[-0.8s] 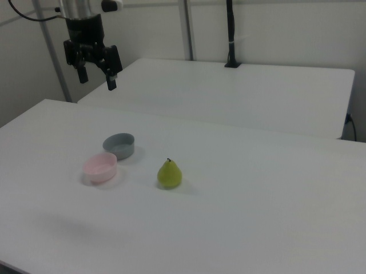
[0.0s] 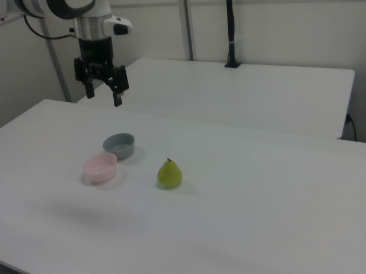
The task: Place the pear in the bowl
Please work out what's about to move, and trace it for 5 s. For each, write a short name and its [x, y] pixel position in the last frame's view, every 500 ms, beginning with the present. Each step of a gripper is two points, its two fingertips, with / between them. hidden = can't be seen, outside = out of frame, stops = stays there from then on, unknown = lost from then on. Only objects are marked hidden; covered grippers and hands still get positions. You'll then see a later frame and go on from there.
green pear: [170, 174] [170, 174] [170, 174] [170, 174] [170, 174] [169, 174] [166, 171] [161, 154] [152, 141] [131, 146] [110, 151]
gripper: [118, 105]/[94, 98] [123, 106]/[97, 100] [146, 122]/[119, 116] [170, 150]/[144, 146] [180, 168]/[155, 165] [177, 175]/[153, 173] [178, 178]/[157, 176] [177, 165]/[156, 163] [163, 142]/[142, 141] [123, 138]/[103, 137] [106, 149]/[87, 149]

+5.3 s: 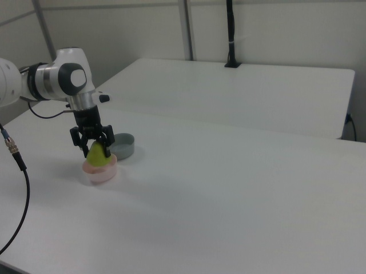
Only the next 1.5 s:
green pear: [99, 154] [101, 158] [102, 161] [102, 162]
gripper: [108, 156]/[89, 156] [111, 159]/[90, 159] [113, 150]/[92, 150] [125, 123]/[104, 121]

